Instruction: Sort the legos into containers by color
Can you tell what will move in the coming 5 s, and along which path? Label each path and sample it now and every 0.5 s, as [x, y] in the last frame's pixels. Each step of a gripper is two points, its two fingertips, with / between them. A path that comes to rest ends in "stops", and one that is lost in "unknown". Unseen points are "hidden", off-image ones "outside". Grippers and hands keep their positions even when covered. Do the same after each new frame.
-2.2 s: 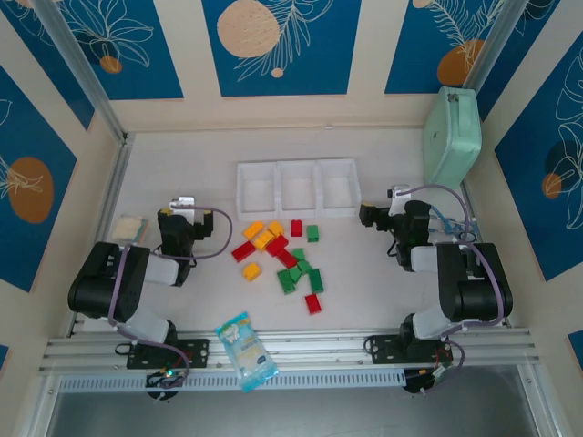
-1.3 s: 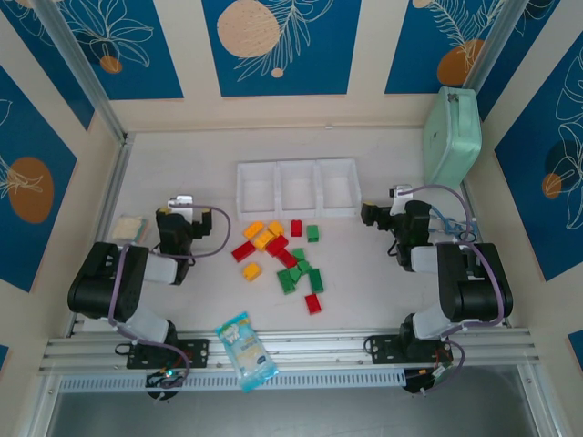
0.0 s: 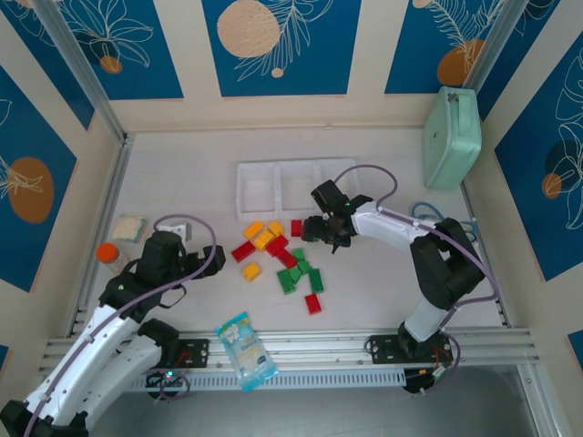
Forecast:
small green lego brick: [312, 233] [312, 233] [316, 234] hidden hidden [340, 199] hidden [341, 197] stops
long green lego brick: [315, 280] [315, 280] [315, 280] [315, 280] [315, 280] [315, 280] [315, 280] [315, 280] [316, 280] [320, 269] [331, 224]
robot's right gripper: [311, 237]/[335, 240] [307, 232]/[326, 232] [314, 235]/[322, 234] [332, 194]/[341, 193] [336, 182]/[343, 182] [324, 186]/[350, 186] [314, 256]/[344, 252] [311, 290]/[336, 283] [311, 285]/[328, 279] [313, 280]/[326, 276] [322, 256]/[332, 254]

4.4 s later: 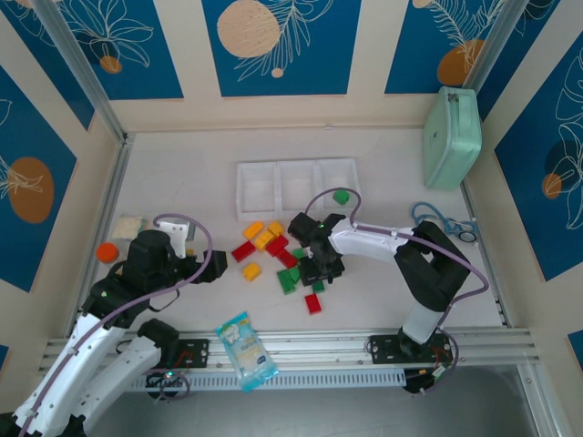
long green lego brick: [317, 280] [328, 236] [339, 191] [340, 180] [334, 192] hidden hidden hidden hidden hidden hidden
small green lego brick: [298, 255] [298, 255] [298, 255] [298, 255] [298, 255] [298, 255] [298, 255] [299, 255] [304, 253] [309, 251] [312, 249]
robot's left gripper: [194, 252]/[225, 255] [195, 252]/[225, 255] [198, 252]/[227, 256] [206, 254]/[234, 259] stops
robot's right gripper: [312, 281]/[328, 276] [319, 272]/[329, 269] [337, 182]/[345, 182] [330, 182]/[340, 182] [323, 183]/[346, 185] [293, 233]/[323, 231] [287, 247]/[308, 242] [294, 254]/[312, 249] [306, 254]/[321, 251] [305, 255]/[317, 252] [309, 244]/[318, 241]

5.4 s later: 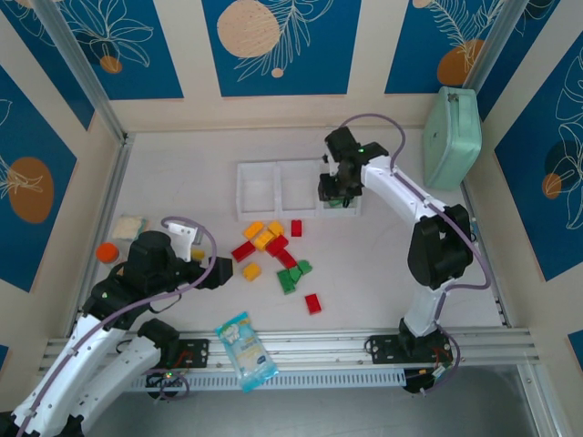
long green lego brick: [286, 281] [286, 281] [286, 281] [286, 281] [286, 281] [286, 281] [286, 281] [286, 281] [286, 282] [288, 276] [317, 225]
robot's right gripper: [327, 198]/[336, 197] [327, 173]/[336, 172] [323, 174]/[343, 172] [312, 203]/[342, 200] [285, 279]/[308, 268] [274, 294]/[291, 285] [280, 286]/[297, 277] [281, 285]/[299, 275] [283, 284]/[296, 276] [285, 280]/[294, 275] [305, 222]/[314, 220]

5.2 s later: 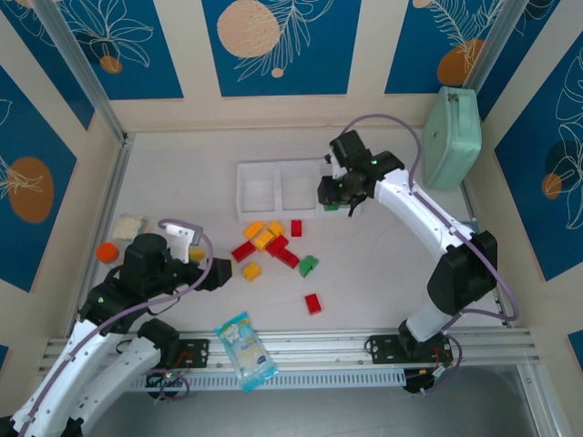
long green lego brick: [332, 200] [341, 178] [334, 181] [328, 183] stops
robot's right gripper: [325, 199]/[334, 198] [335, 179]/[343, 179] [326, 172]/[336, 173] [318, 180]/[345, 182] [310, 223]/[342, 224] [295, 265]/[327, 270] [293, 264]/[316, 275] [292, 257]/[307, 265] [293, 257]/[306, 262] [295, 260]/[309, 262] [299, 263]/[315, 264]

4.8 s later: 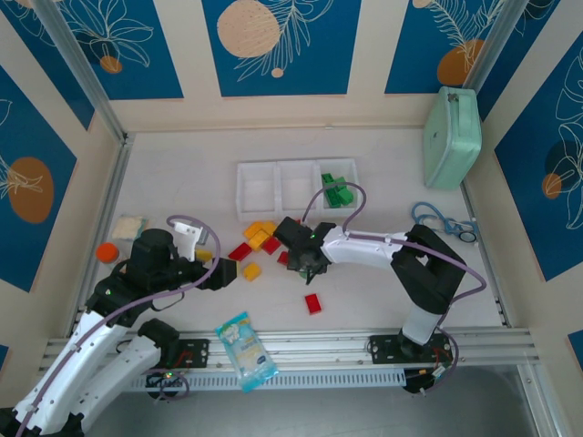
small green lego brick: [304, 271] [305, 272] [306, 272] [307, 271] hidden hidden [337, 189] [338, 199] stops
robot's left gripper: [213, 255]/[238, 263] [213, 255]/[238, 263] [213, 255]/[238, 263] [213, 255]/[238, 263] [213, 255]/[238, 263] [211, 254]/[236, 263] [206, 253]/[233, 261] [230, 257]/[261, 263] [271, 244]/[302, 254] [290, 245]/[317, 253] [297, 251]/[319, 257]
robot's right gripper: [299, 262]/[313, 263] [298, 262]/[314, 262] [300, 271]/[316, 269] [303, 271]/[312, 269] [313, 217]/[322, 216] [339, 166]/[347, 167] [324, 178]/[349, 182] [338, 203]/[369, 206] [358, 230]/[384, 240] stops

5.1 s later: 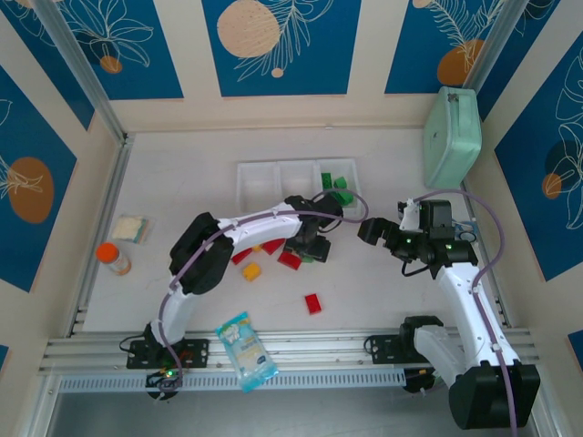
small green lego brick: [308, 255] [308, 255] [309, 257] [309, 258] hidden hidden [331, 191] stops
robot's left gripper: [297, 252]/[318, 258] [304, 255]/[318, 259] [306, 256]/[315, 259] [307, 247]/[315, 249] [320, 204]/[328, 205] [327, 174]/[340, 174] [314, 173]/[338, 174] [267, 212]/[297, 217] [205, 252]/[235, 260] [194, 261]/[224, 271] [196, 261]/[227, 271]
robot's right gripper: [361, 232]/[385, 243] [361, 232]/[386, 244] [365, 230]/[390, 242] [369, 230]/[394, 243] [371, 230]/[396, 243] [365, 235]/[387, 250] [355, 245]/[376, 260] [322, 275]/[352, 279] [302, 297]/[330, 291] [305, 301]/[321, 295] [308, 301]/[316, 298]

